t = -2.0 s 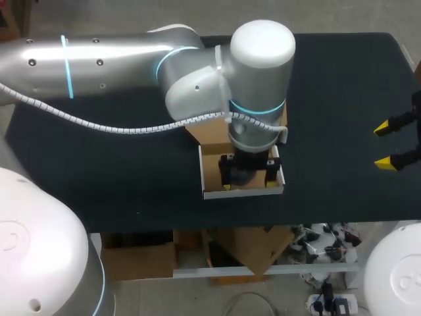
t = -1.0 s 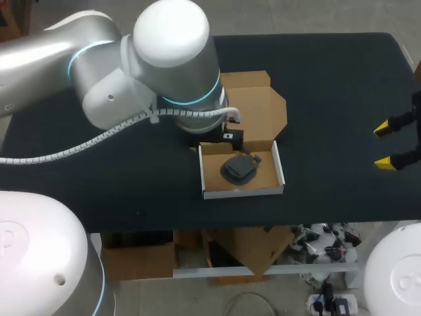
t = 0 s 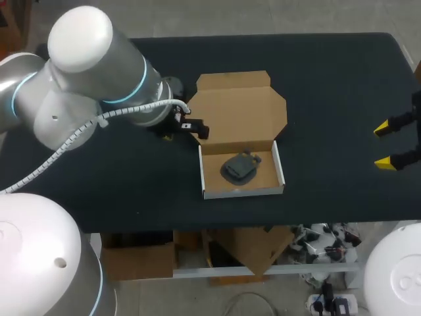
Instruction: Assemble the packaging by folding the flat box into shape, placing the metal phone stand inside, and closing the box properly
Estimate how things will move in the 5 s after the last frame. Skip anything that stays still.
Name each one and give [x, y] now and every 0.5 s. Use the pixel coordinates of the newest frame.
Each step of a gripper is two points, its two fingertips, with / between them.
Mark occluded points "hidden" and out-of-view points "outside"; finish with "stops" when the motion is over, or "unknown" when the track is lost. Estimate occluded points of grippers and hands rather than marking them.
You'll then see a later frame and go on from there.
left gripper: [170, 139]/[203, 137] [167, 132]/[195, 135] [164, 125]/[186, 133] [163, 119]/[184, 130] [161, 114]/[183, 128] [166, 107]/[184, 121] [177, 102]/[190, 117] [188, 102]/[198, 116] [195, 106]/[202, 117] [200, 110]/[206, 118] [205, 115]/[209, 119]
right gripper: [374, 132]/[374, 163] [374, 132]/[374, 163] [374, 132]/[374, 163] [370, 122]/[374, 155] [366, 113]/[373, 147] [359, 105]/[368, 138] [353, 98]/[363, 131] [348, 96]/[359, 128] [346, 94]/[357, 127] [344, 92]/[355, 125] [343, 90]/[353, 123]

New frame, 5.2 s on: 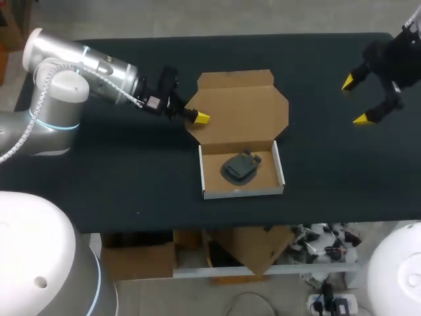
white and brown cardboard box: [238, 134] [239, 135] [240, 136] [240, 137] [240, 138] [240, 138] [240, 138] [240, 139] [241, 141] [241, 144] [241, 145]
left gripper: [207, 117]/[210, 120] [208, 118]/[211, 120] [210, 119]/[211, 120] [210, 119]/[211, 120] [210, 119]/[211, 121] [210, 120]/[211, 121] [211, 120]/[211, 121] [211, 120]/[212, 122] [211, 123]/[212, 124] [211, 125]/[212, 126] [211, 126]/[212, 128]
right gripper: [342, 89]/[353, 122] [341, 89]/[352, 122] [341, 88]/[351, 121] [340, 88]/[350, 121] [337, 86]/[347, 120] [335, 84]/[344, 119] [334, 84]/[341, 119] [329, 83]/[334, 118] [323, 82]/[327, 117] [317, 80]/[321, 116] [307, 74]/[310, 110]

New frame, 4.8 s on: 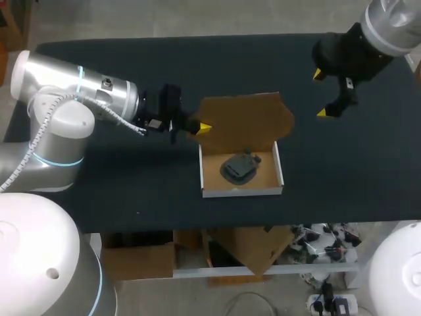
right gripper: [313, 79]/[316, 115] [298, 67]/[301, 103] [281, 58]/[285, 91] [261, 62]/[264, 82] [248, 72]/[250, 86] [240, 79]/[242, 90] [236, 84]/[239, 95] [236, 90]/[238, 100] [236, 96]/[239, 106] [236, 100]/[239, 110] [235, 103]/[239, 115]

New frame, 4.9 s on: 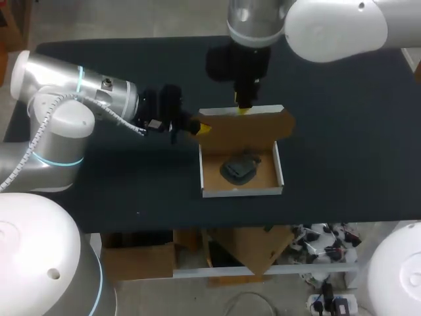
right gripper: [236, 103]/[239, 115] [235, 104]/[239, 117] [235, 105]/[239, 118] [235, 106]/[239, 119] [234, 107]/[239, 120] [234, 106]/[238, 119] [233, 104]/[237, 117] [233, 97]/[239, 115] [234, 88]/[243, 113] [242, 75]/[246, 102] [248, 71]/[252, 99]

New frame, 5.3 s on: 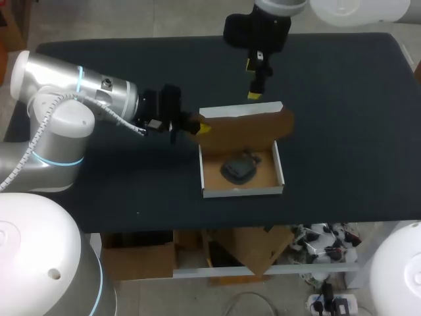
white and brown cardboard box: [241, 149] [241, 149] [241, 150] [241, 152] [242, 156] [242, 161] [243, 164] [243, 165] [243, 169] stops
left gripper: [211, 126]/[212, 128] [211, 126]/[212, 128] [211, 127]/[212, 128] [210, 129]/[210, 131] [210, 132]/[210, 134] [210, 135]/[210, 137] [210, 137]/[210, 139] [211, 139]/[211, 141] [214, 144]/[214, 145] stops
right gripper: [249, 72]/[253, 99] [249, 72]/[253, 99] [250, 72]/[252, 99] [256, 76]/[252, 100] [265, 81]/[254, 100] [274, 87]/[256, 101] [282, 92]/[258, 102] [286, 96]/[259, 104] [297, 109]/[263, 107] [300, 111]/[266, 107] [305, 123]/[270, 117]

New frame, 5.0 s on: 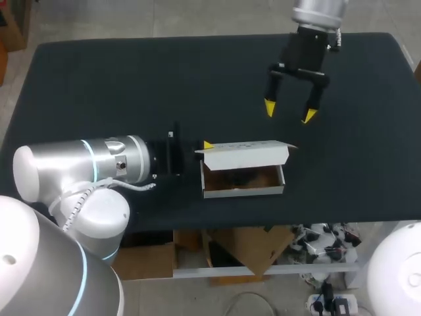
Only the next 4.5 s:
left gripper: [214, 147]/[214, 149] [216, 150]/[216, 152] [215, 152]/[215, 154] [215, 153]/[215, 155] [215, 154]/[215, 156] [214, 152]/[215, 157] [210, 150]/[212, 159] [198, 151]/[200, 165] [182, 147]/[185, 171] [157, 122]/[168, 159]
right gripper: [305, 123]/[270, 117] [296, 134]/[280, 131] [294, 143]/[278, 140] [292, 147]/[277, 144] [291, 150]/[277, 148] [292, 154]/[278, 152] [292, 156]/[279, 154] stops

